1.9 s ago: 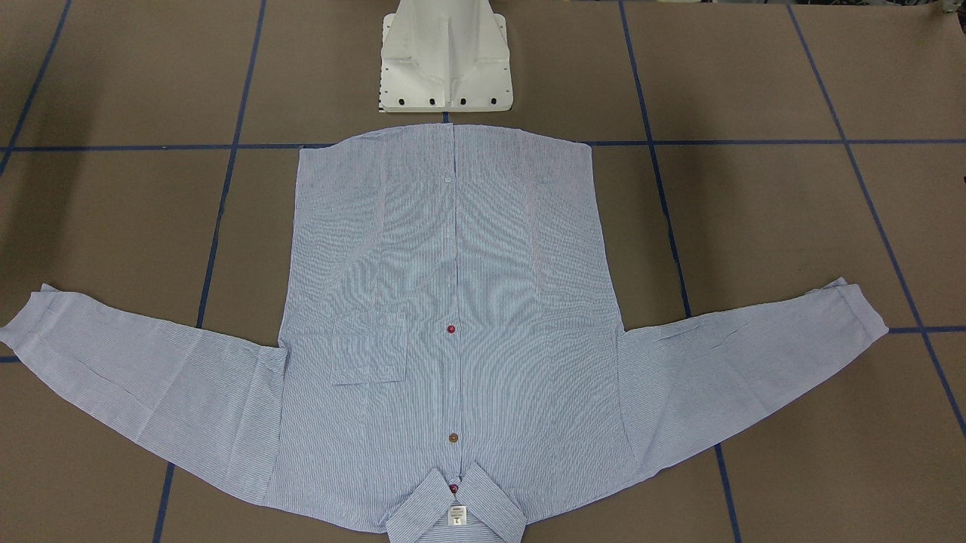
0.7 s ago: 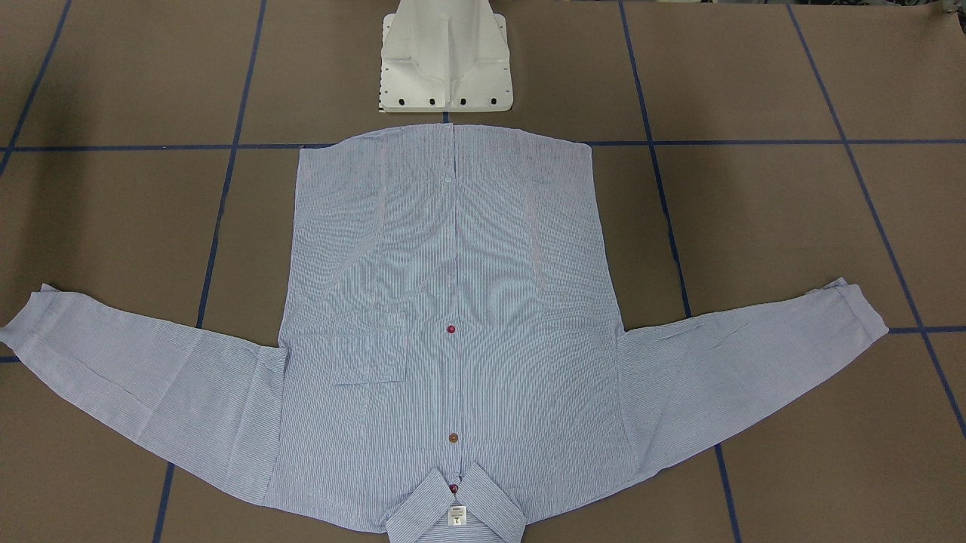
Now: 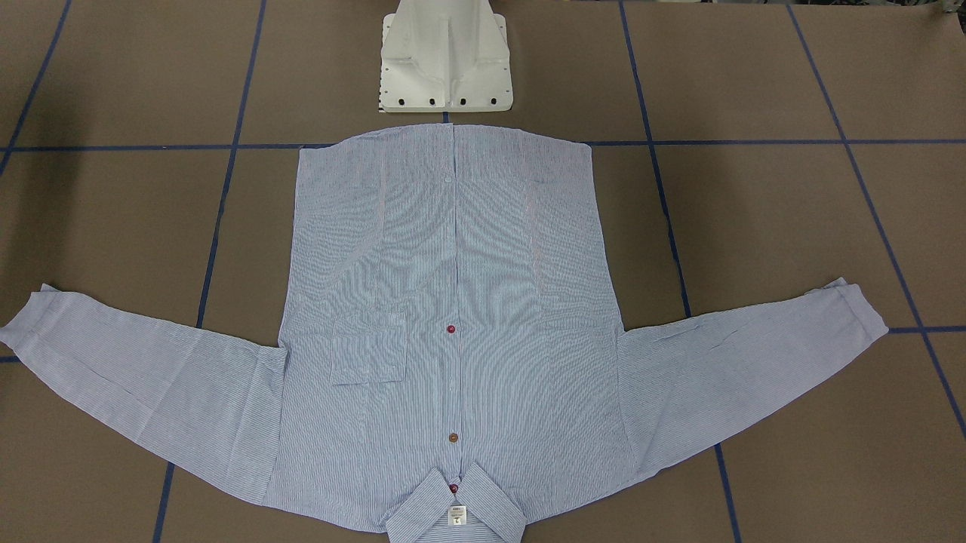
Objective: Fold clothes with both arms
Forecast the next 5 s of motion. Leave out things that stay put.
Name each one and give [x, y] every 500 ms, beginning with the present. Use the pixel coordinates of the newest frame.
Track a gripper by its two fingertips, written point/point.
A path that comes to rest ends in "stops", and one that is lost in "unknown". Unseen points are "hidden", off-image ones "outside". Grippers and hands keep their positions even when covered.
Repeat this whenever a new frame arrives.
light blue striped shirt: [448, 342] [448, 342] [448, 342] [448, 342] [448, 342] [448, 342] [448, 342] [448, 342] [451, 342] [465, 341] [478, 339]
robot's right gripper: outside outside [28, 290]/outside [37, 296]/[8, 297] [47, 297]/[18, 297] [50, 297]/[23, 298] [50, 298]/[29, 298] [45, 298]/[45, 298] [54, 297]/[54, 297] [165, 306]/[164, 306] [377, 358]/[377, 358]

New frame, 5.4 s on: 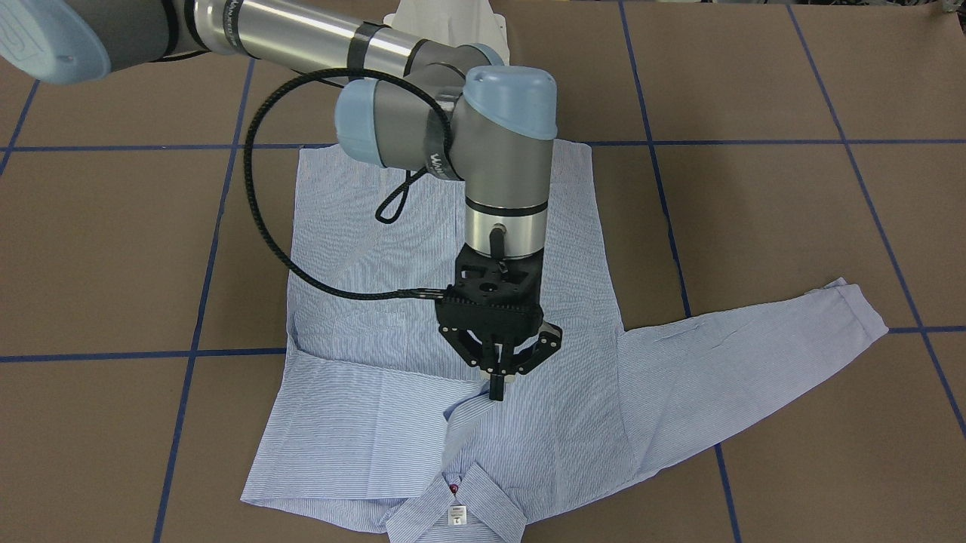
robot's left gripper: outside outside outside outside outside/[925, 266] [937, 301]/[877, 286] [902, 302]/[847, 289] [888, 301]/[843, 290] [869, 299]/[826, 287] [855, 298]/[828, 290] [834, 293]/[832, 292]
robot's right gripper: [495, 396]/[495, 396] [568, 368]/[566, 368] [621, 364]/[560, 355] [519, 357]/[441, 347] [262, 300]/[180, 308] [89, 245]/[9, 259] [55, 235]/outside stops

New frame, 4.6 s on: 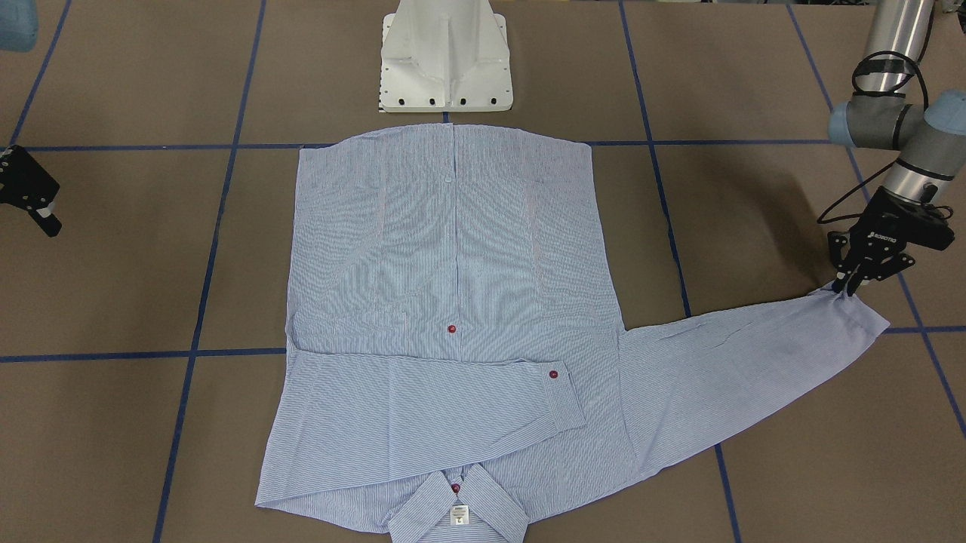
light blue striped shirt: [492, 338] [492, 338] [482, 337] [470, 337] [460, 336] [454, 334] stops
robot's left gripper: [852, 298]/[831, 292] [832, 292]/[831, 291] [831, 325]/[829, 325] [752, 361]/[750, 360] [573, 351]/[571, 350] [425, 364]/[423, 364] [338, 314]/[321, 313] [435, 317]/[371, 305] [578, 254]/[519, 233] [672, 185]/[618, 167] [647, 160]/[602, 147]
robot's right gripper: [55, 234]/outside [56, 233]/outside [57, 233]/outside [57, 234]/outside [59, 235]/outside [61, 235]/outside [67, 236]/outside [141, 239]/[73, 249] [252, 197]/[192, 201] [296, 148]/[241, 146] [321, 135]/[268, 134]

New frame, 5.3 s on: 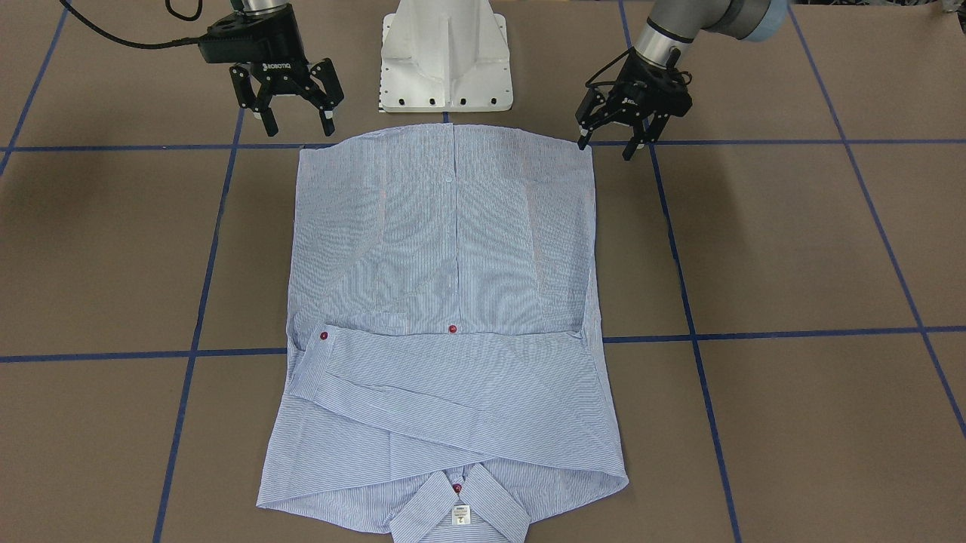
robot's left gripper: [623, 160]/[581, 150] [603, 172]/[566, 164] [596, 167]/[567, 161] [591, 162]/[566, 157] [587, 159]/[567, 155] [575, 155]/[575, 155] stops
robot's right gripper: [329, 135]/[276, 136] [330, 142]/[278, 142] [331, 142]/[279, 142] [331, 141]/[279, 141] [331, 141]/[279, 141] [329, 141]/[278, 142] [303, 153]/[255, 155] [296, 173]/[266, 172] [299, 168]/[281, 167] [305, 159]/[287, 159] [307, 160]/[290, 159]

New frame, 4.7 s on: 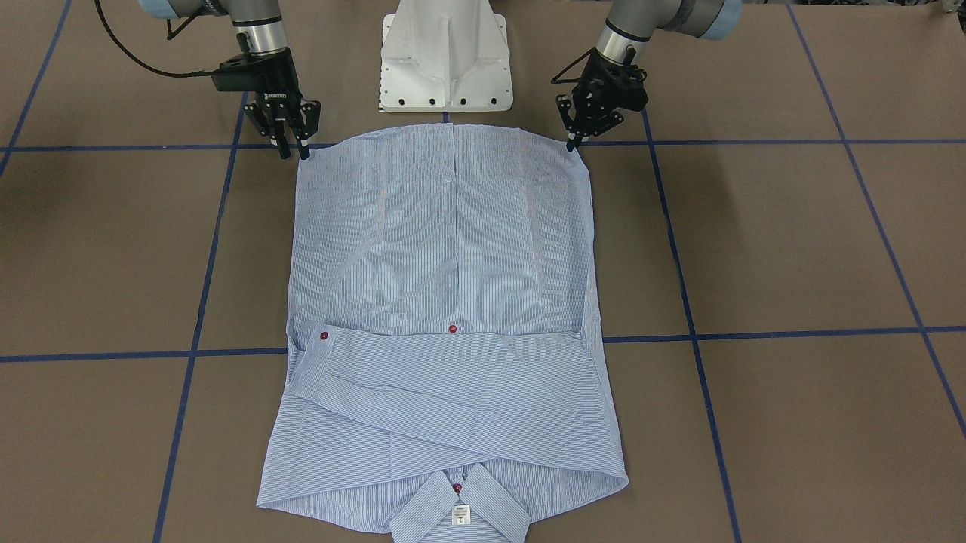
light blue striped shirt: [448, 332] [448, 332] [448, 332] [447, 329] [444, 308] [442, 260] [441, 227] [445, 264] [449, 301] [448, 315] [445, 320]
robot's left gripper: [568, 153]/[568, 153] [568, 152]/[568, 152] [568, 152]/[567, 152] [565, 148]/[565, 148] [550, 89]/[549, 89] [567, 6]/[566, 6] [594, 115]/[594, 115] [605, 248]/[605, 248] [617, 328]/[616, 328] [609, 376]/[608, 376] [617, 390]/[617, 390]
robot's right gripper: [306, 159]/[288, 159] [308, 159]/[292, 159] [311, 158]/[300, 157] [315, 153]/[314, 153] [301, 97]/[300, 97] [267, 24]/[266, 24] [289, 139]/[288, 139] [286, 252]/[285, 252] [301, 309]/[299, 309] [290, 361]/[289, 361] [268, 384]/[267, 384]

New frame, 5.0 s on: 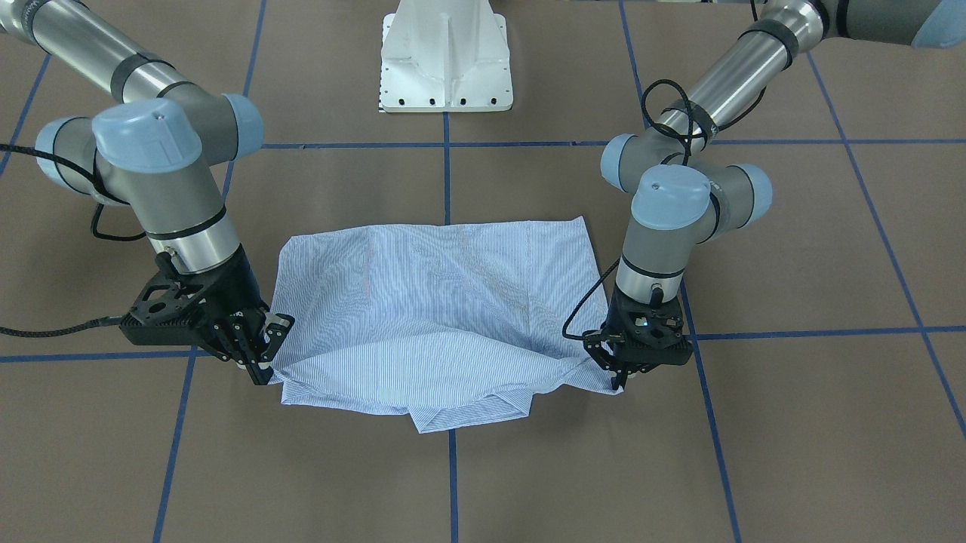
light blue striped shirt: [445, 320] [444, 325] [444, 329] [444, 329] [444, 329] [445, 329] [447, 329] [475, 348] [507, 370] [526, 386] [527, 393]
robot's left gripper: [617, 390]/[617, 390] [632, 389]/[600, 381] [663, 313]/[608, 292] [608, 240]/[563, 226] [585, 232]/[549, 222] [577, 236]/[551, 229] [575, 236]/[573, 236] [670, 328]/[669, 328] [687, 465]/[685, 465] [693, 507]/[672, 504] [788, 500]/[717, 481]
robot's right gripper: [267, 384]/[266, 384] [304, 395]/[270, 397] [284, 371]/[224, 377] [278, 368]/[217, 374] [280, 368]/[219, 374] [280, 368]/[219, 373] [285, 366]/[225, 372] [290, 365]/[230, 371] [292, 364]/[232, 370] [305, 359]/[245, 365] [352, 348]/[294, 346]

